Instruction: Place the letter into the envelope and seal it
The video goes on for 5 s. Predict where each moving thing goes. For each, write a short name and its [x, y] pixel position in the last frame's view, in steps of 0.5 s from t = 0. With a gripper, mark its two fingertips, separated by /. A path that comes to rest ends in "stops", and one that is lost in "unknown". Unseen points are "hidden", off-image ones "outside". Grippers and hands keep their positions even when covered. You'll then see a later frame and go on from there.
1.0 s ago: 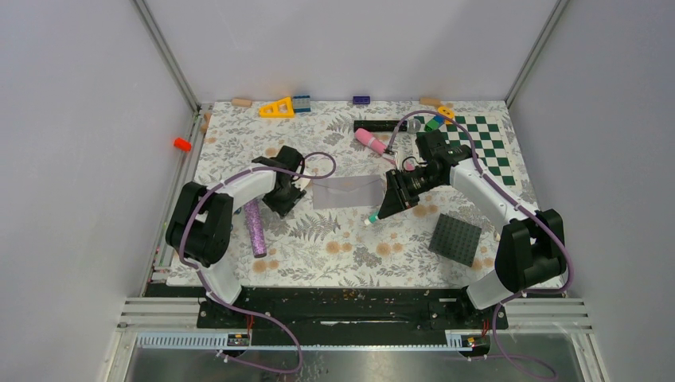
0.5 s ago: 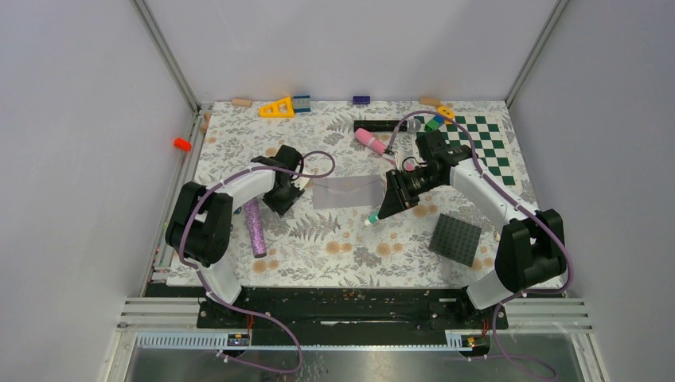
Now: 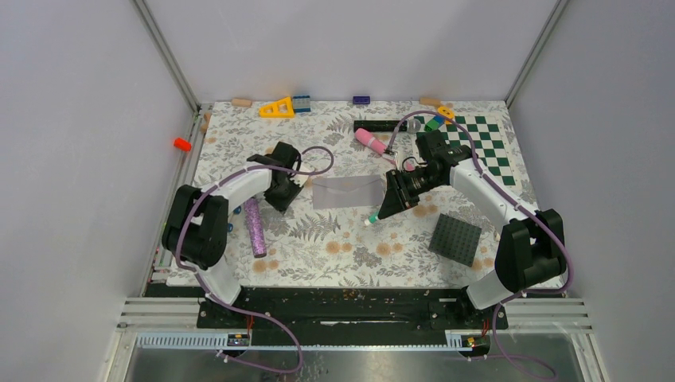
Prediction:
green and white glue stick: [373, 218] [367, 192] [368, 145] [369, 140] [364, 146] [363, 147] [362, 148] [362, 149] [360, 152] [360, 156] [360, 160]
white glue stick cap: hidden hidden [346, 147] [348, 144] [349, 145] [350, 146] [351, 147] [351, 149] [351, 152] [351, 157] [353, 164]
robot's left gripper: [280, 209]/[283, 212] [314, 160]/[317, 162] [341, 147]/[342, 147] [343, 145]/[344, 144] [345, 146]/[345, 145] [346, 147]/[347, 147] [346, 151]/[347, 151] [346, 151]/[347, 151] [347, 152]/[348, 152] [348, 158]/[349, 158] [351, 167]/[352, 167]
robot's right gripper: [379, 216]/[382, 215] [375, 191]/[377, 191] [376, 145]/[376, 146] [377, 143]/[377, 145] [371, 148]/[370, 150] [370, 148]/[370, 150] [370, 149]/[370, 151] [369, 151]/[368, 153] [365, 154]/[365, 156] stops

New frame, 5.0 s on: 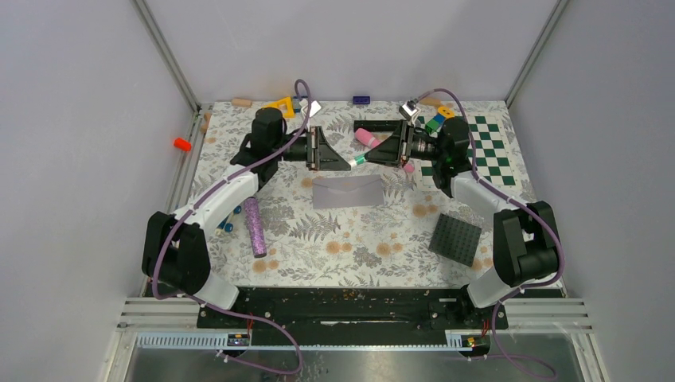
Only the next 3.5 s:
green and white glue stick: [361, 159] [354, 178] [377, 174] [398, 185] [398, 181] stops
white glue stick cap: [353, 163] [351, 187] [375, 181] [399, 192] [400, 189] stops
robot's left gripper: [351, 166]/[352, 166] [357, 179]/[358, 179] [344, 166]/[354, 168] [305, 155]/[322, 158] [290, 156]/[310, 159] stops
robot's right gripper: [364, 157]/[363, 158] [350, 169]/[351, 170] [371, 162]/[374, 163] [395, 183]/[400, 183] [393, 178]/[398, 177] [390, 177]/[395, 176] [390, 179]/[401, 176] [389, 164]/[415, 158]

